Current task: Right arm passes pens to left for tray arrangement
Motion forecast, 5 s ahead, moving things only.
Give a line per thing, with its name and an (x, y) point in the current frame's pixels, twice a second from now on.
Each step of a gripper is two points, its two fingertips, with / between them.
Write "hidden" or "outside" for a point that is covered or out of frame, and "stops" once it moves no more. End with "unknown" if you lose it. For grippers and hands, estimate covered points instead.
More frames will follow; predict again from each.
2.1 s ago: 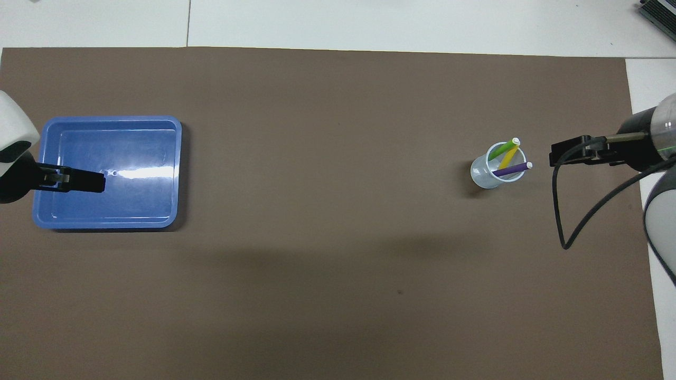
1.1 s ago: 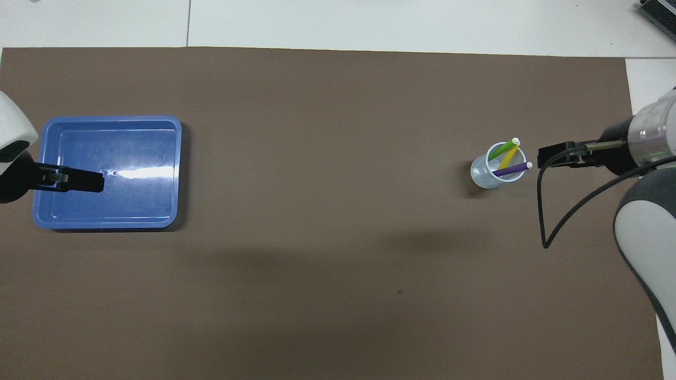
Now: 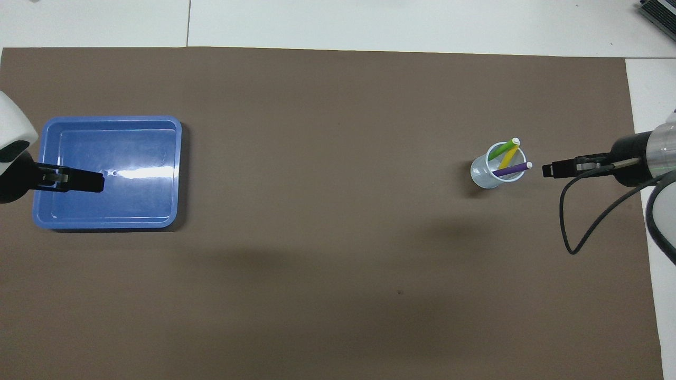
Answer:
green pen: (499, 154) (499, 154) (499, 154) (499, 154) (499, 154) (499, 154) (493, 154) (489, 167) (500, 171) stops
purple pen: (507, 171) (507, 171) (507, 171) (507, 171) (507, 171) (505, 171) (501, 169) (493, 161) stops
yellow pen: (504, 163) (504, 163) (504, 163) (504, 163) (504, 163) (504, 163) (503, 161) (488, 167) stops
robot's left gripper: (97, 182)/(39, 178) (97, 182)/(39, 178) (97, 182)/(39, 178) (97, 182)/(39, 178) (98, 183)/(40, 178) (97, 183)/(39, 178) (91, 193)/(32, 189) (85, 191)/(26, 187) (72, 182)/(14, 180) (73, 181)/(19, 182) (77, 179)/(22, 180)
robot's right gripper: (567, 169)/(544, 172) (568, 169)/(547, 175) (556, 166)/(536, 172) (543, 168)/(525, 171) (537, 167)/(520, 169) (534, 165)/(518, 165) (522, 164)/(512, 164) (516, 163)/(513, 163) (516, 163)/(513, 163) (525, 164)/(506, 164) (524, 164)/(507, 164)

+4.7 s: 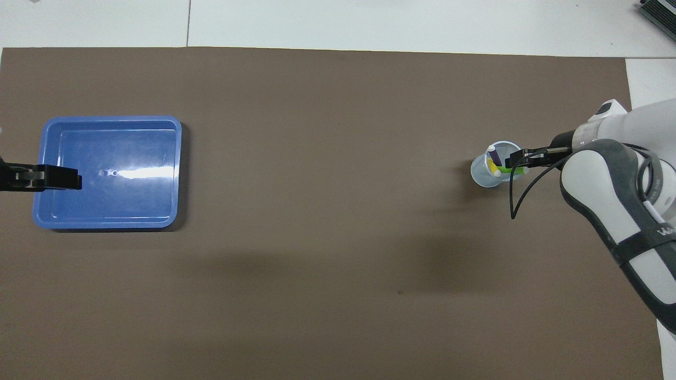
yellow pen: (492, 167) (492, 167) (493, 167) (494, 167) (494, 167) (494, 167) (494, 167) (501, 160) (506, 156) (505, 156) (499, 158)
robot's left gripper: (74, 181)/(19, 182) (80, 179)/(23, 180) (82, 178)/(24, 178) (83, 177)/(25, 178) (87, 175)/(31, 175) (88, 172)/(32, 173) (89, 174)/(34, 174) stops
robot's right gripper: (525, 163)/(506, 164) (523, 165)/(506, 165) (530, 165)/(511, 165) (533, 169)/(515, 169) (532, 167)/(517, 167) (530, 167)/(516, 167) (526, 167)/(515, 167) (524, 166)/(518, 166) (526, 164)/(519, 164) (522, 154)/(515, 155) (518, 149)/(511, 151)

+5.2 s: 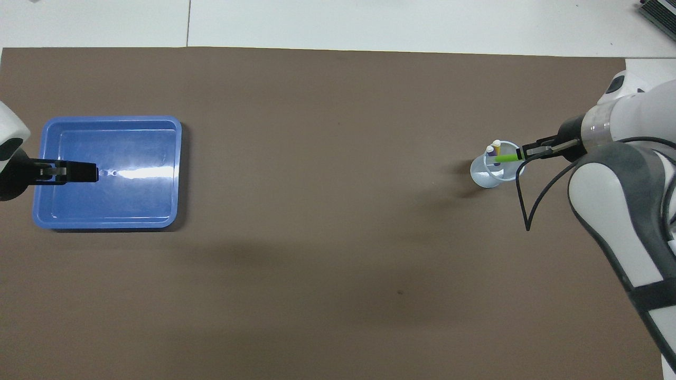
green pen: (508, 158) (517, 163) (478, 156) (449, 142) (428, 127) (395, 125) (348, 129) (286, 136) (249, 145) (228, 156) (210, 171)
robot's left gripper: (91, 172)/(39, 173) (91, 173)/(40, 174) (101, 181)/(55, 192) (136, 194)/(103, 221) (172, 189)/(157, 226) (165, 167)/(149, 215) (159, 169)/(133, 214) (143, 177)/(110, 210) (132, 187)/(95, 209) (159, 182)/(142, 230) (172, 170)/(168, 219)
robot's right gripper: (527, 152)/(519, 154) (541, 157)/(533, 159) (486, 153)/(477, 154) (470, 141)/(461, 140) (458, 121)/(450, 118) (414, 121)/(405, 118) (376, 130)/(367, 127) (311, 140)/(302, 135) (269, 155)/(261, 150) (245, 169)/(236, 163) (235, 179)/(226, 174)

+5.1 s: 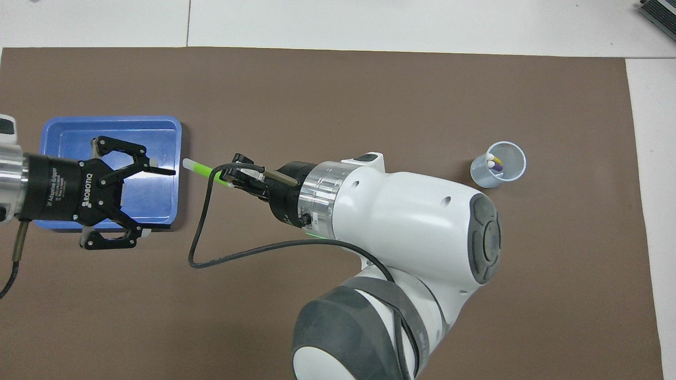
green pen: (208, 173) (208, 173) (209, 176) (211, 180) (208, 180) (198, 190) (177, 209) (139, 211) (109, 192) (88, 174) (73, 162)
robot's left gripper: (175, 167)/(172, 216) (195, 159)/(196, 205) (205, 157)/(208, 194) (215, 172)/(216, 184) (214, 173)/(214, 184) (199, 180)/(197, 190) (186, 194)/(180, 201) (143, 204)/(135, 207) (125, 189)/(117, 190) (91, 167)/(83, 167) (77, 160)/(69, 159)
robot's right gripper: (235, 179)/(226, 174) (235, 179)/(226, 174) (235, 179)/(226, 174) (240, 176)/(231, 171) (243, 181)/(224, 171) (265, 186)/(221, 159) (361, 160)/(322, 137) (470, 146)/(429, 146) (491, 160)/(448, 162) (494, 163)/(451, 165) (505, 161)/(462, 165)

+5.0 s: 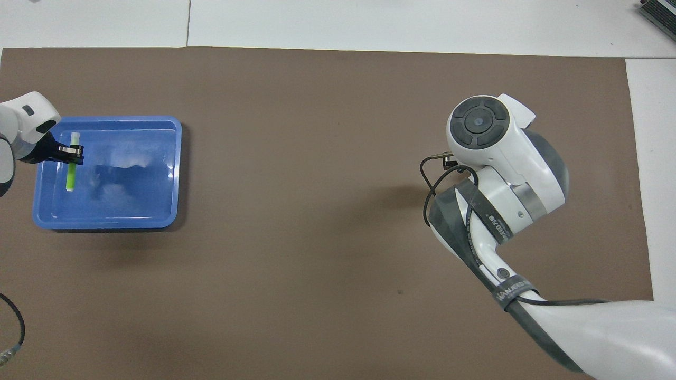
robot's left gripper: (77, 160)/(69, 159) (73, 164)/(66, 164) (79, 170)/(72, 170) (80, 170)/(72, 170) (82, 169)/(69, 169) (83, 169)/(68, 168) (83, 163)/(59, 162) (89, 157)/(52, 159) (87, 154)/(51, 157) (119, 153)/(82, 165) (137, 158)/(105, 180)
robot's right gripper: (505, 161)/(462, 165) (501, 163)/(471, 166) (500, 164)/(481, 166) (497, 167)/(485, 168) (496, 167)/(485, 168) (499, 166)/(481, 168) (498, 166)/(481, 167) (506, 159)/(489, 161) stops

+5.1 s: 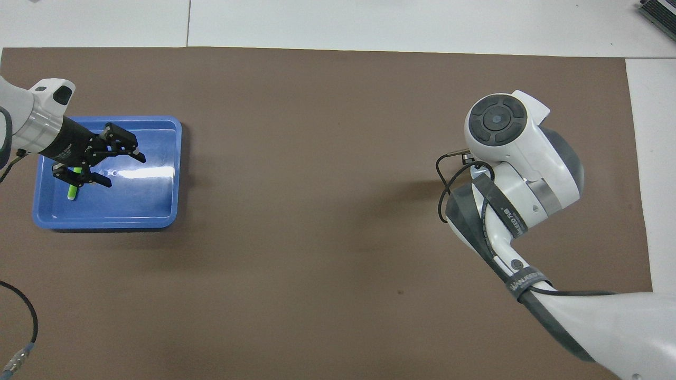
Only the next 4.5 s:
purple pen: hidden hidden (502, 156) (490, 154) (444, 143) (389, 132) (355, 128) (325, 130) (290, 143) (284, 150)
robot's left gripper: (140, 159)/(109, 181) (157, 160)/(129, 188) (176, 158)/(154, 194) (196, 149)/(181, 190) (220, 145)/(207, 189) (256, 144)/(244, 190) (269, 125)/(264, 172) (283, 115)/(283, 160) (282, 114)/(283, 161) (288, 144)/(285, 188)
robot's right gripper: (502, 158)/(493, 159) (512, 152)/(503, 154) (528, 150)/(517, 151) (507, 147)/(496, 147) (462, 138)/(452, 135) (410, 127)/(401, 120) (375, 126)/(366, 119) (330, 134)/(320, 127) (305, 144)/(296, 138) (300, 149)/(291, 144)

